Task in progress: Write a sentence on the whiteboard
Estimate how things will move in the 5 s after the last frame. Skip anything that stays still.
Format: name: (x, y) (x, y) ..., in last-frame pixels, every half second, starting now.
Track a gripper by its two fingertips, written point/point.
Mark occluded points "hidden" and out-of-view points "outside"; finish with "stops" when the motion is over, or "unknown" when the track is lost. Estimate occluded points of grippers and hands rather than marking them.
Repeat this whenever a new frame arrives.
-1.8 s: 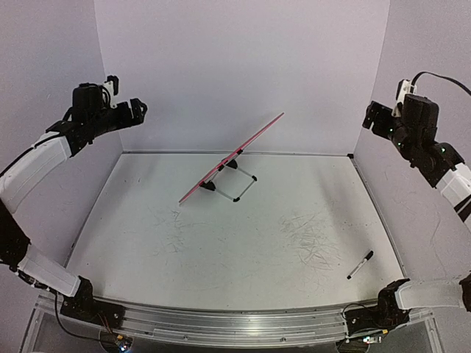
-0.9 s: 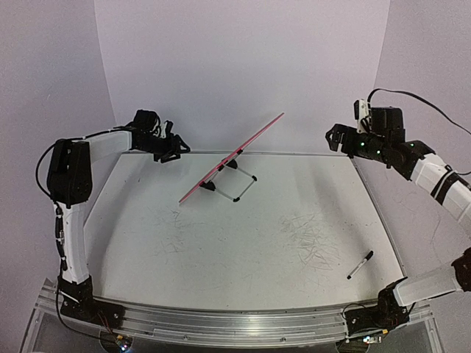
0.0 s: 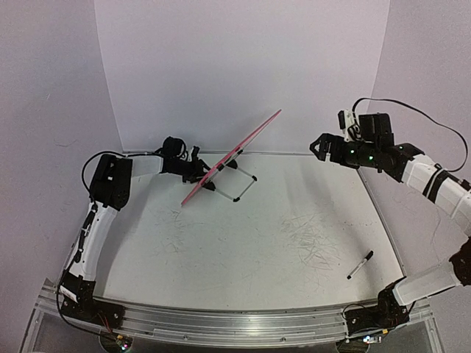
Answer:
pink-framed whiteboard with stand: (231, 157) (236, 164) (265, 173) (274, 175) (274, 175) (274, 175) (273, 175) (270, 175) (254, 174) stops
left gripper: (211, 174)/(210, 171) (211, 192)/(210, 187) (248, 222)/(249, 215) (248, 221)/(246, 215) (235, 203)/(234, 199) (233, 200)/(232, 196) (233, 206)/(233, 200) (230, 213)/(232, 205) (230, 229)/(230, 224) (223, 232)/(223, 227) (217, 205)/(216, 201)
right gripper: (310, 148)/(312, 145) (308, 151)/(311, 148) (329, 136)/(331, 134) (334, 128)/(336, 125) (324, 130)/(326, 127) (318, 133)/(320, 130) (310, 138)/(312, 135) (297, 147)/(300, 144) (267, 199)/(268, 195) (257, 229)/(257, 225) (255, 238)/(255, 232)

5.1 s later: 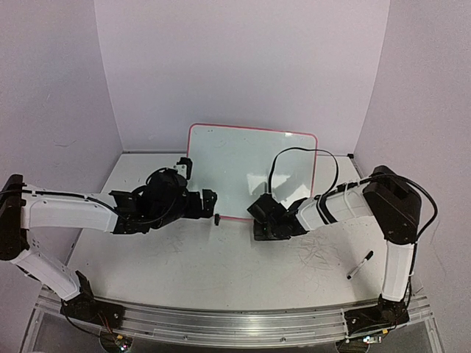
pink-framed whiteboard with stand: (250, 174) (248, 174) (247, 178) (245, 184) stops
white marker pen: (360, 265) (360, 265) (360, 265) (360, 265) (360, 265) (360, 265) (360, 265) (359, 264) (355, 256) (311, 216) (275, 204)
black marker cap: (369, 255) (369, 255) (369, 255) (369, 255) (369, 255) (369, 255) hidden hidden hidden (278, 176) (264, 187)
left gripper: (216, 198)/(215, 194) (209, 188)/(208, 185) (212, 177)/(210, 174) (217, 166)/(215, 163) (223, 158)/(221, 154) (227, 156)/(225, 153) (223, 154)/(221, 151) (223, 154)/(221, 151) (220, 152)/(219, 148) (246, 155)/(244, 151) (261, 170)/(260, 165)
right gripper: (255, 238)/(255, 232) (256, 239)/(255, 232) (261, 240)/(260, 233) (268, 242)/(266, 234) (287, 237)/(286, 230) (339, 231)/(341, 228) (358, 257)/(353, 248) (362, 263)/(357, 257) (358, 254)/(354, 250) (308, 212)/(308, 208) (269, 200)/(270, 197)

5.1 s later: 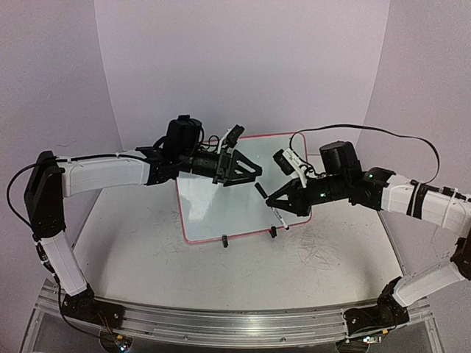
white marker pen: (272, 206) (271, 211) (271, 208) (274, 178) (276, 147) (277, 135) (276, 137) (275, 134) (273, 133) (277, 135) (296, 135)
black marker cap: (261, 190) (260, 196) (258, 195) (254, 165) (249, 135) (249, 122) (249, 123) (248, 122) (247, 122) (228, 131) (163, 156)
left gripper: (261, 174)/(261, 168) (264, 192)/(264, 187) (263, 195)/(263, 192) (258, 165)/(258, 161) (254, 134)/(253, 130) (253, 122)/(252, 117) (254, 123)/(253, 119) (253, 122)/(252, 117) (251, 121)/(250, 117) (233, 131)/(232, 127) (166, 157)/(165, 153)
right gripper: (266, 203)/(267, 199) (263, 206)/(264, 202) (262, 203)/(264, 199) (268, 175)/(270, 169) (274, 148)/(276, 138) (268, 131)/(271, 124) (263, 130)/(266, 125) (260, 130)/(262, 125) (258, 130)/(260, 126) (265, 133)/(267, 129) (291, 136)/(293, 131)

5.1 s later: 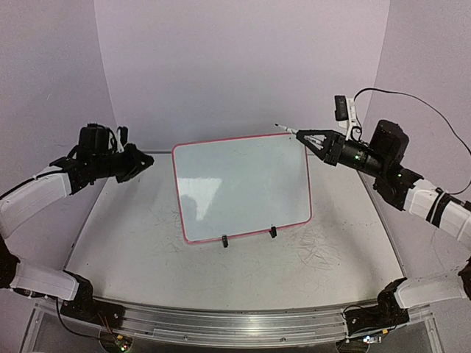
white marker pen: (300, 135) (297, 138) (296, 141) (297, 145) (279, 149) (247, 154) (220, 157) (201, 159) (198, 157) (195, 159) (193, 163)
black marker cap: (150, 161) hidden hidden (143, 243) stops
left gripper: (153, 162)/(152, 158) (148, 202)/(145, 201) (145, 229)/(141, 229) (147, 216)/(143, 215) (160, 188)/(158, 186) (175, 164)/(174, 160) stops
right gripper: (296, 136)/(298, 132) (292, 139)/(295, 135) (290, 143)/(292, 138) (291, 145)/(293, 141) (272, 150)/(274, 145) (241, 154)/(243, 150) (215, 157)/(216, 153) (193, 160)/(196, 156) (190, 157)/(192, 153) (186, 159)/(188, 155) (183, 163)/(185, 159)

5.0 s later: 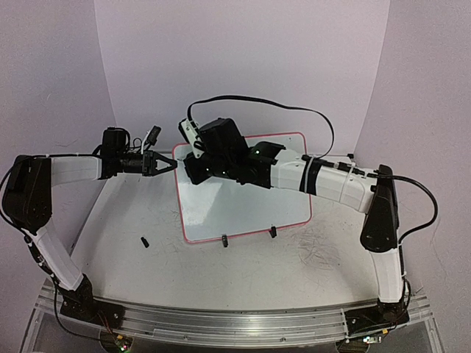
white marker pen: (193, 163) (193, 168) (191, 159) (188, 161) (188, 162) (189, 163) (189, 165) (189, 169) (189, 172) (195, 166) (196, 164)
right gripper: (183, 163)/(185, 159) (184, 168)/(186, 164) (181, 159)/(183, 156) (178, 161)/(180, 158) (177, 163)/(180, 159) (178, 164)/(180, 160) (178, 165)/(180, 161) (177, 169)/(180, 165) (177, 172)/(180, 168) (184, 166)/(186, 162) (184, 164)/(187, 160)

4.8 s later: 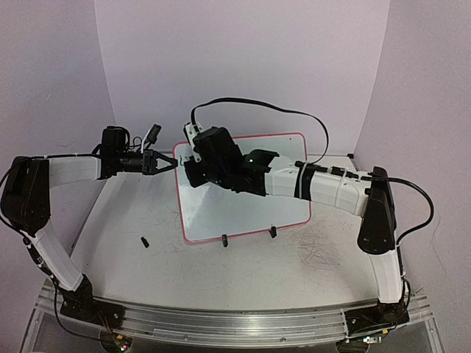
white marker pen: (195, 165) (197, 163) (195, 167) (194, 169) (194, 169) (194, 169) (193, 172) (193, 180) (201, 176) (209, 166) (204, 168)
right gripper: (184, 165)/(186, 161) (185, 163)/(187, 159) (183, 166)/(186, 163) (182, 169)/(184, 165) (182, 169)/(184, 165) (182, 169)/(185, 165) (182, 171)/(184, 167) (182, 179)/(184, 176) (191, 175)/(193, 171) (199, 166)/(202, 162) (194, 168)/(196, 164)

